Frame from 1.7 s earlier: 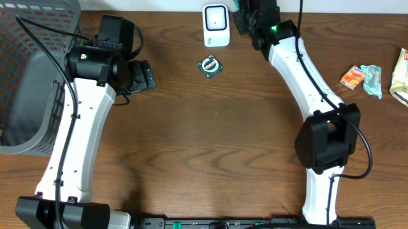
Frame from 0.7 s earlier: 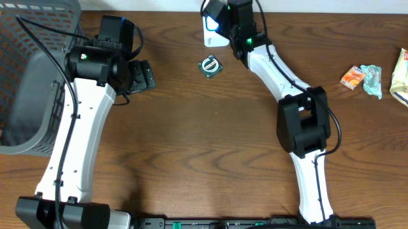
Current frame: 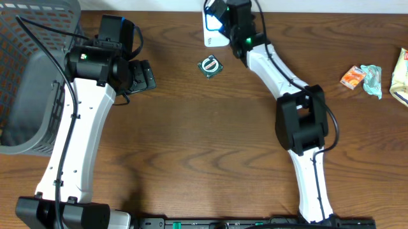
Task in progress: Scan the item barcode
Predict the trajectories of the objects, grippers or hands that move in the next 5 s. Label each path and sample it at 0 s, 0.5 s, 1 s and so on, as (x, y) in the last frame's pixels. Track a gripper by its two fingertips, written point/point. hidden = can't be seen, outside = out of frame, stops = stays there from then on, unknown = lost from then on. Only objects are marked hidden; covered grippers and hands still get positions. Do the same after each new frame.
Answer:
robot's right gripper: (234, 9)/(234, 9) (337, 26)/(337, 26) (367, 63)/(403, 61) (308, 55)/(336, 58) (239, 52)/(255, 53) (202, 61)/(226, 54) (200, 43)/(225, 50) (205, 58)/(223, 66) (214, 71)/(234, 78) (221, 70)/(242, 76) (199, 42)/(219, 51)

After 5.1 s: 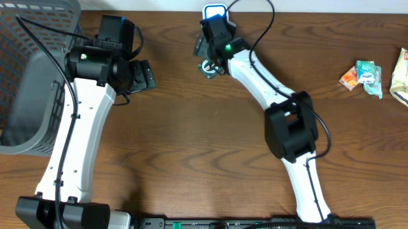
dark green square box with round white label: (210, 68) (217, 75) (224, 82) (231, 84) (233, 85) (236, 87) (244, 95) stops
robot's right gripper: (200, 49)/(219, 58) (206, 61)/(224, 69) (223, 90)/(245, 92) (213, 71)/(235, 69) (216, 72)/(236, 71) (218, 70)/(218, 70) (231, 93)/(231, 93) (229, 67)/(257, 65) (247, 82)/(271, 66) (244, 92)/(261, 72) (241, 106)/(256, 85)

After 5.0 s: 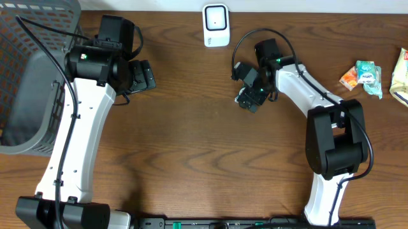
dark green square box with round white label: (245, 97) (240, 101) (235, 104) (232, 105) (232, 104) (229, 104) (222, 102) (229, 88) (235, 73) (236, 68) (233, 69)
robot's right gripper: (241, 106)/(256, 85) (238, 107)/(248, 96) (229, 116)/(243, 102) (234, 115)/(246, 103) (235, 114)/(245, 103) (231, 115)/(242, 105) (223, 108)/(231, 103) (238, 81)/(239, 79) (239, 78)/(238, 77) (237, 79)/(236, 77) (230, 81)/(231, 79)

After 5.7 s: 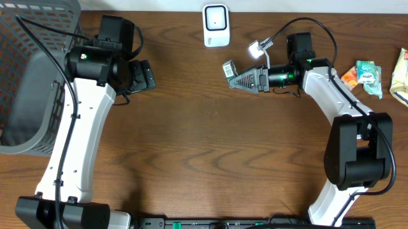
dark green square box with round white label: (229, 70) (233, 101) (244, 110) (244, 110) (244, 110) (244, 110) (244, 110) (244, 110) (244, 110) (244, 114) (236, 91)
robot's right gripper: (230, 82)/(232, 79) (235, 112)/(247, 106) (240, 107)/(266, 99) (223, 94)/(250, 101) (244, 88)/(266, 108) (242, 86)/(265, 106) (242, 95)/(265, 113) (240, 96)/(263, 114) (236, 101)/(257, 117) (238, 109)/(252, 119) (234, 99)/(248, 105)

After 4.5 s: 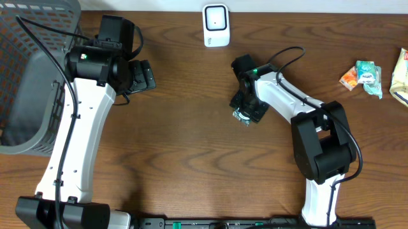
dark green square box with round white label: (244, 114) (236, 91) (229, 69) hidden hidden hidden hidden hidden (319, 66) stops
robot's right gripper: (238, 109)/(252, 119) (234, 99)/(248, 105) (218, 41)/(233, 44) (211, 9)/(226, 11) outside/(228, 0) (211, 7)/(227, 8) (232, 11)/(248, 13) (337, 38)/(354, 42) (330, 55)/(360, 67) (326, 40)/(349, 52) (288, 73)/(318, 78)

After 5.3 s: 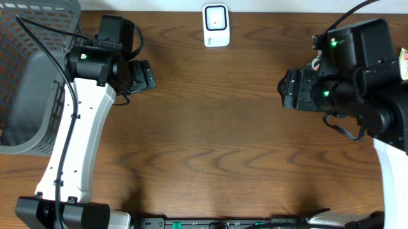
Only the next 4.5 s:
robot's right gripper: (280, 89)/(311, 92) (287, 116)/(318, 121) (284, 158)/(320, 158) (282, 163)/(318, 164) (286, 164)/(322, 166) (287, 158)/(324, 155) (285, 159)/(319, 151) (281, 158)/(316, 147) (279, 140)/(315, 127) (286, 130)/(321, 125)

